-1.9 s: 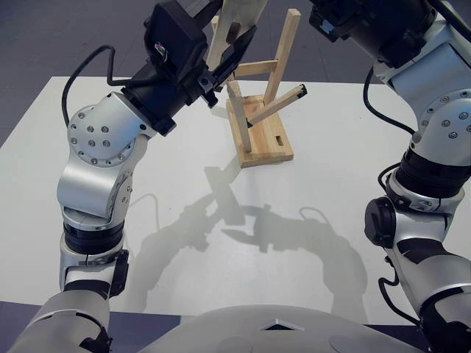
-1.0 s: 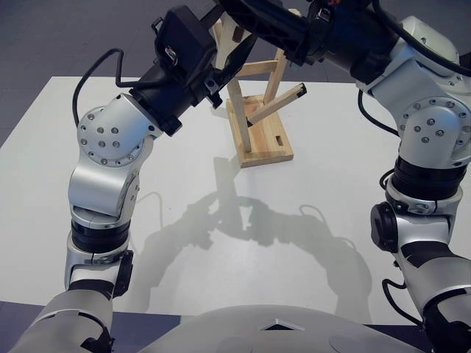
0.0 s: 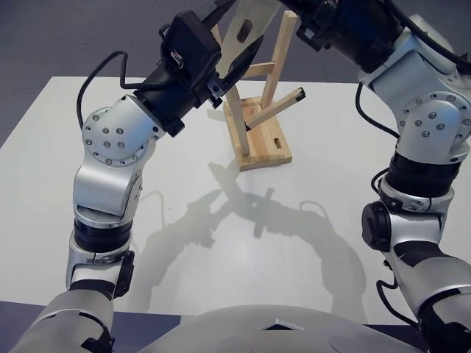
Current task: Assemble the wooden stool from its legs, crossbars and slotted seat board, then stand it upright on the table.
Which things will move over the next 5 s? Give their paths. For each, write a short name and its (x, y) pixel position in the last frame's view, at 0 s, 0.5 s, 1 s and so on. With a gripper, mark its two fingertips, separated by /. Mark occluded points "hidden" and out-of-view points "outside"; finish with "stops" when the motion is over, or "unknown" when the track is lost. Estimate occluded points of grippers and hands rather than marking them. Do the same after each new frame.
slotted wooden stool leg: (245, 26) (330, 13) (351, 73) (320, 96) (318, 100) (314, 101) (307, 102) (308, 105) stops
left gripper: (236, 0)/(263, 35) (109, 10)/(179, 10) (115, 52)/(170, 52) (151, 58)/(203, 65) (164, 56)/(215, 66) (164, 47)/(218, 58) (163, 32)/(221, 43) (202, 28)/(251, 56) (241, 25)/(281, 68) (264, 29)/(297, 79) (274, 38)/(303, 88)
right gripper: (256, 0)/(275, 0) (341, 6)/(367, 5) (357, 37)/(384, 31) (328, 60)/(353, 57) (327, 66)/(351, 62) (322, 66)/(347, 63) (313, 70)/(336, 67) (313, 74)/(336, 71) (313, 78)/(336, 76) stops

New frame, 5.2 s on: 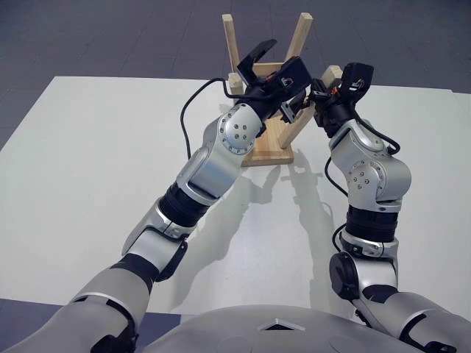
left gripper: (277, 40)/(305, 91) (276, 48)/(302, 96) (280, 50)/(303, 98) (276, 47)/(299, 97) (271, 48)/(294, 97) (276, 54)/(294, 102) (281, 60)/(295, 107) (283, 68)/(294, 113) (288, 58)/(297, 108) (278, 22)/(296, 78) (274, 37)/(291, 83)

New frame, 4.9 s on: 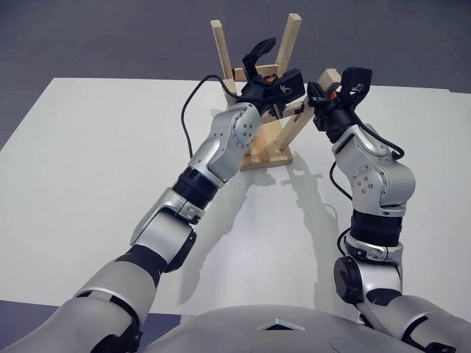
slotted wooden stool leg: (306, 110) (304, 109) (304, 109) (304, 109) (303, 108) (302, 108) (302, 107) (301, 109) (300, 111) (300, 112) (296, 104)
wooden crossbar with black ends: (274, 115) (272, 114) (272, 114) (271, 114) (270, 114) (269, 116) (268, 118) (267, 120) (266, 122) (265, 123) (263, 116)
left gripper: (276, 37)/(293, 86) (269, 33)/(283, 69) (273, 33)/(281, 48) (273, 61)/(278, 66) (271, 79)/(276, 84) (270, 79)/(275, 84) (270, 79)/(275, 84) (235, 86)/(252, 91) (178, 96)/(214, 104) (108, 87)/(161, 88) (137, 79)/(187, 85)
right gripper: (309, 82)/(333, 79) (306, 82)/(331, 79) (306, 82)/(331, 79) (307, 81)/(331, 79) (307, 81)/(330, 78) (306, 80)/(330, 77) (306, 80)/(329, 77) (300, 83)/(329, 81) (292, 89)/(330, 88) (383, 87)/(424, 91) (347, 99)/(395, 102)

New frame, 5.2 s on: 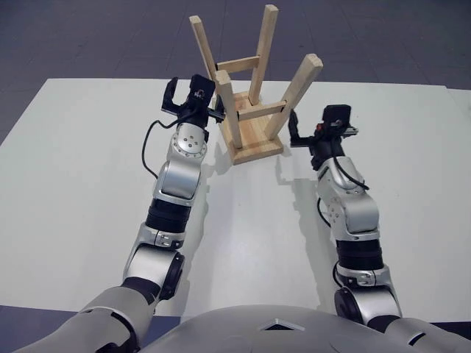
slotted wooden stool leg: (293, 98) (295, 93) (291, 89) (288, 85) (290, 90) (297, 100) (299, 102) (290, 113) (279, 124) (270, 131) (262, 138)
wooden stool frame with seat board: (252, 97) (249, 97) (244, 98) (239, 100) (240, 111) (247, 127) (249, 131) (245, 144) (243, 150) (243, 146) (244, 142)
wooden crossbar with black ends: (261, 111) (266, 109) (265, 107) (265, 106) (274, 112) (291, 123) (293, 124) (288, 133) (279, 134) (272, 129) (265, 124)
left gripper: (176, 76)/(219, 90) (113, 46)/(174, 46) (104, 44)/(166, 42) (96, 41)/(158, 39) (108, 28)/(165, 49) (146, 33)/(187, 80) (173, 85)/(200, 115) (182, 99)/(198, 118) (174, 82)/(194, 96) (165, 61)/(193, 72) (155, 40)/(192, 49)
right gripper: (291, 108)/(344, 109) (326, 43)/(378, 41) (291, 69)/(328, 65) (256, 95)/(279, 89) (256, 125)/(271, 115) (290, 148)/(306, 134) (296, 150)/(312, 135) (296, 147)/(312, 131) (290, 129)/(303, 117) (283, 105)/(293, 96) (276, 80)/(282, 76)

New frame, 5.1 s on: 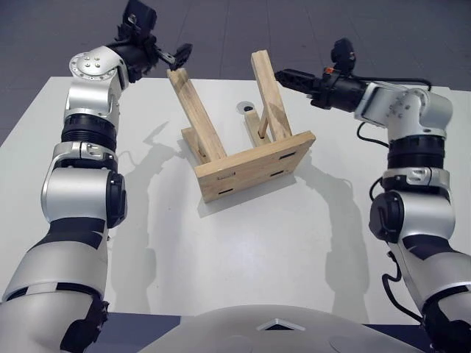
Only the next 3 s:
slotted wooden stool leg: (260, 140) (260, 140) (261, 140) (266, 142) (270, 141) (274, 128) (277, 115)
wooden stool frame with seat board: (244, 141) (244, 141) (244, 141) (244, 139) (243, 133) (242, 107) (242, 82)
wooden crossbar with black ends: (263, 123) (263, 123) (264, 124) (268, 128) (271, 131) hidden hidden
left gripper: (153, 35)/(191, 44) (174, 108)/(204, 136) (191, 165)/(212, 206) (190, 161)/(208, 187) (190, 148)/(203, 159) (190, 96)/(199, 99) (190, 44)/(195, 39)
right gripper: (274, 75)/(280, 72) (293, 131)/(300, 110) (306, 174)/(315, 141) (296, 167)/(307, 142) (288, 148)/(300, 133) (290, 89)/(299, 83) (293, 29)/(298, 34)

